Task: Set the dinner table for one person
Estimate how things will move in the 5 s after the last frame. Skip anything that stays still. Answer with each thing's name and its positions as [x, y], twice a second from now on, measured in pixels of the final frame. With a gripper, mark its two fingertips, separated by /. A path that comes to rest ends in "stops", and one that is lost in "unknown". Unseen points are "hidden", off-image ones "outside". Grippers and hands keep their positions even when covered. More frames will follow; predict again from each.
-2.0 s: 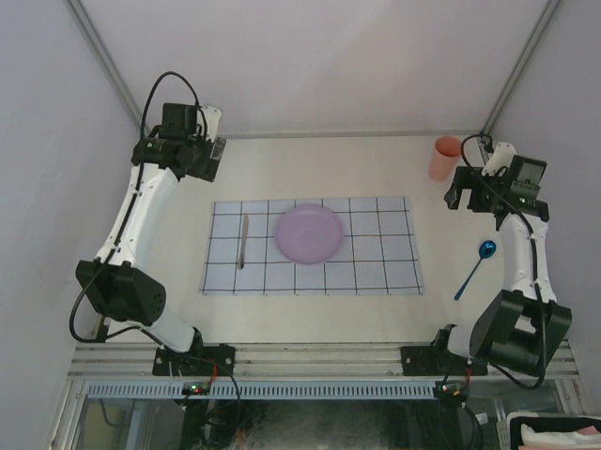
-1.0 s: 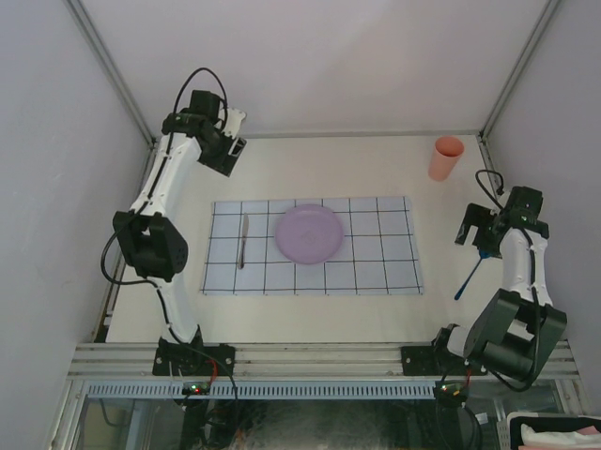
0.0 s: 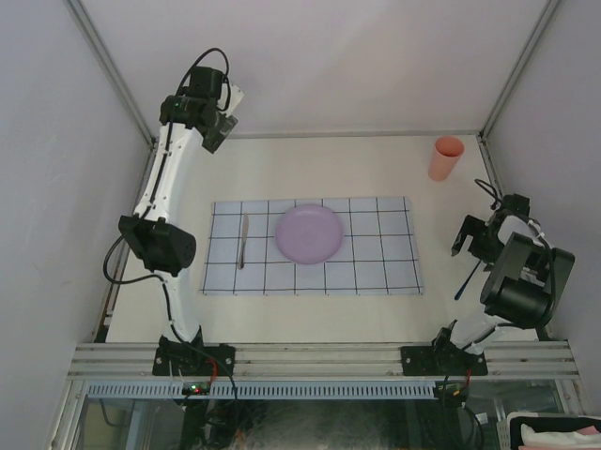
blue metallic spoon: [476, 267] [476, 267] [470, 265] [466, 262] [458, 249] [431, 233] [396, 218] [374, 217] [371, 228] [374, 238] [373, 239]
robot's left gripper: [184, 127]/[207, 145] [171, 117]/[200, 139] [174, 112]/[204, 134] [173, 109]/[203, 130] [173, 110]/[203, 131] [175, 123]/[204, 143] [148, 138]/[182, 154] [140, 149]/[175, 162] [141, 153]/[177, 165] [141, 158]/[177, 170] [141, 161]/[176, 173]
robot's right gripper: [455, 254]/[485, 268] [464, 250]/[494, 263] [465, 261]/[472, 266] [465, 267]/[465, 267] [458, 257]/[458, 257] [430, 232]/[431, 232] [395, 212]/[395, 212] [371, 223]/[371, 223] [369, 236]/[369, 236] [375, 241]/[375, 241] [374, 241]/[375, 241]

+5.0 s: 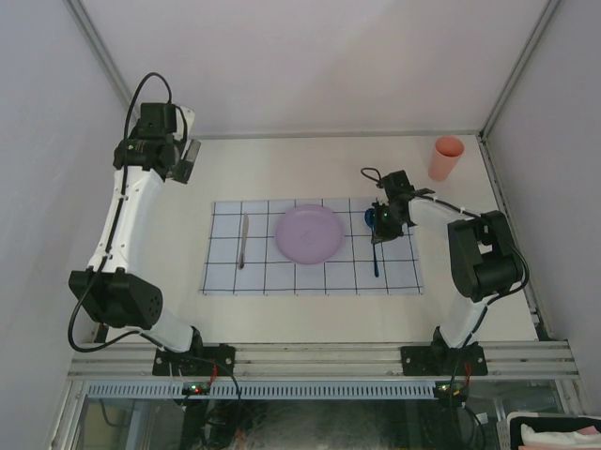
robot's right gripper: [374, 241]/[375, 241] [375, 233]/[376, 233] [377, 234]/[378, 234] [377, 236]/[377, 236] [376, 236]/[377, 236] [377, 237]/[378, 237] [375, 236]/[378, 237] [368, 235]/[380, 236] [389, 181]/[412, 179] [412, 162]/[439, 159] [416, 177]/[444, 174]

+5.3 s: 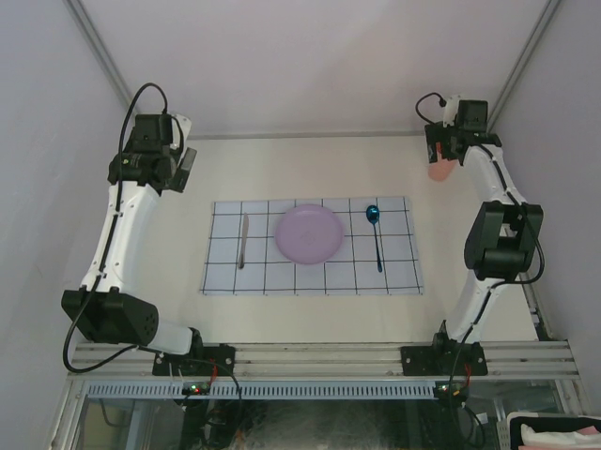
robot's left gripper: [134, 168]/[171, 180] [135, 168]/[171, 180] [138, 167]/[173, 180] [137, 171]/[172, 184] [134, 181]/[171, 193] [135, 186]/[171, 198] [136, 186]/[172, 198] [140, 183]/[175, 195] [140, 183]/[175, 195] [137, 183]/[173, 195] [135, 183]/[171, 195]
robot's right gripper: [432, 155]/[461, 149] [426, 157]/[454, 151] [385, 207]/[414, 203] [379, 234]/[407, 227] [364, 238]/[390, 228] [355, 239]/[381, 228] [388, 197]/[415, 188] [391, 207]/[418, 198] [372, 232]/[400, 227] [358, 239]/[384, 237] [357, 238]/[381, 236]

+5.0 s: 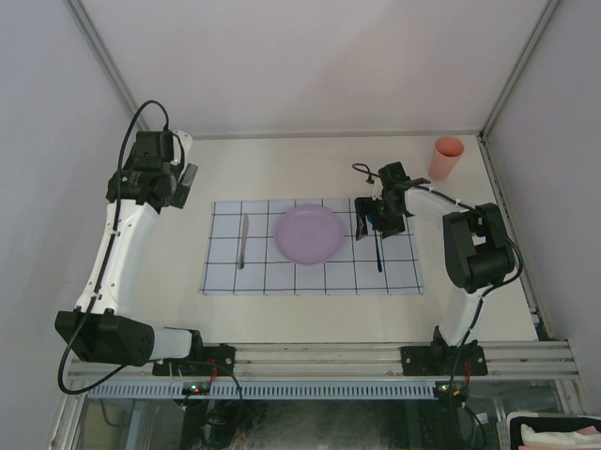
robot's right gripper: [357, 238]/[381, 236] [358, 241]/[382, 239] [359, 242]/[382, 239] [364, 248]/[386, 244] [369, 247]/[385, 244] [373, 247]/[380, 245] [373, 247]/[376, 246] [368, 249]/[380, 246] [373, 249]/[378, 247] stops

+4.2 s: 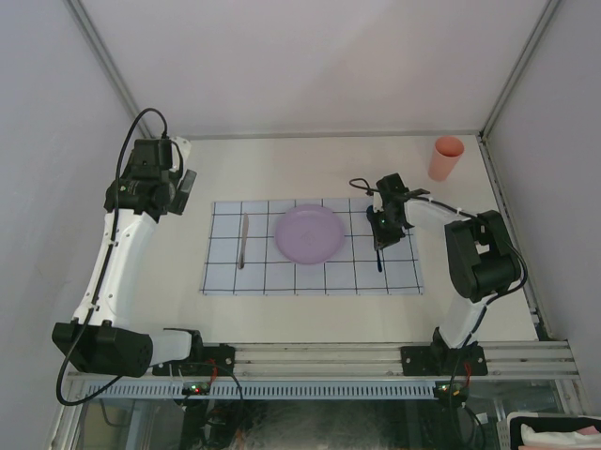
robot's right gripper: [375, 248]/[378, 247] [377, 248]/[377, 248] [376, 249]/[377, 249] [375, 260]/[377, 260] [368, 252]/[380, 250] [373, 250]/[376, 249] [374, 250]/[374, 250] [374, 252]/[374, 252] [368, 257]/[378, 254] [365, 236]/[375, 233] [372, 232]/[375, 231]

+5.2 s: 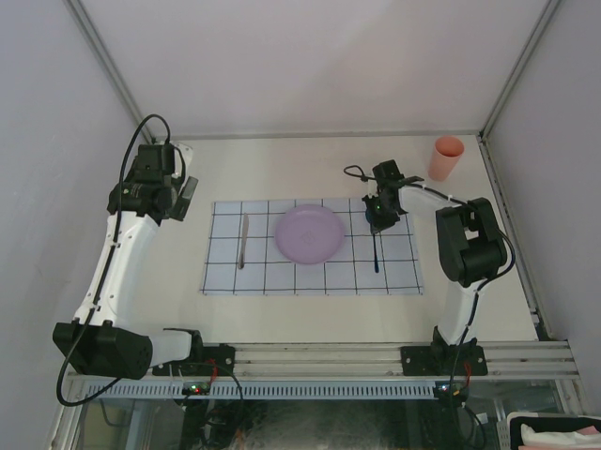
blue metallic spoon: [374, 235] [373, 236] [371, 239] [367, 250] stops
robot's right gripper: [372, 232]/[374, 231] [372, 232]/[373, 231] [369, 233]/[369, 233] [365, 248]/[366, 247] [364, 252]/[365, 252] [368, 249]/[369, 249] stops

